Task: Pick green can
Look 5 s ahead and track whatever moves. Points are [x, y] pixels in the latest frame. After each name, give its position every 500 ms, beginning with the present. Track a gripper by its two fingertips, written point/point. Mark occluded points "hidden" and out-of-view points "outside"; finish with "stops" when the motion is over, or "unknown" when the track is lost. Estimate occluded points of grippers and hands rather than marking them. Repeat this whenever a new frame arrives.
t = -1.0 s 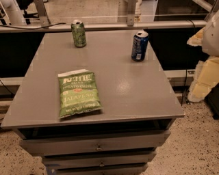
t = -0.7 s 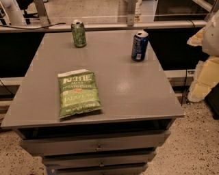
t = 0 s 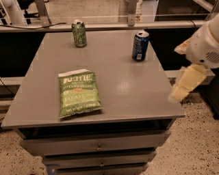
blue soda can: [140, 46] [140, 46] [140, 46] [140, 46] [140, 46] [140, 46] [140, 46] [140, 45] [140, 43] [136, 41] [133, 40]
robot gripper with yellow fingers: [171, 99]/[175, 50] [138, 92]/[150, 52] [112, 80]/[130, 49] [109, 79]/[129, 47] [100, 71]/[122, 43] [89, 63]/[112, 39] [81, 56]/[105, 35] [77, 48]/[100, 31] [73, 42]/[91, 27] [69, 41]/[86, 27] [66, 38]/[80, 27]

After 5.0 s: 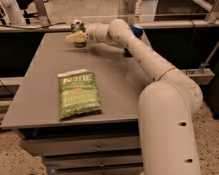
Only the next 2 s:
green can: [79, 33] [76, 34] [73, 34] [68, 32] [63, 28]
robot gripper with yellow fingers: [66, 38]/[80, 27] [65, 35]/[73, 29] [63, 33]/[68, 29] [57, 32]/[63, 27] [51, 27]/[57, 23]

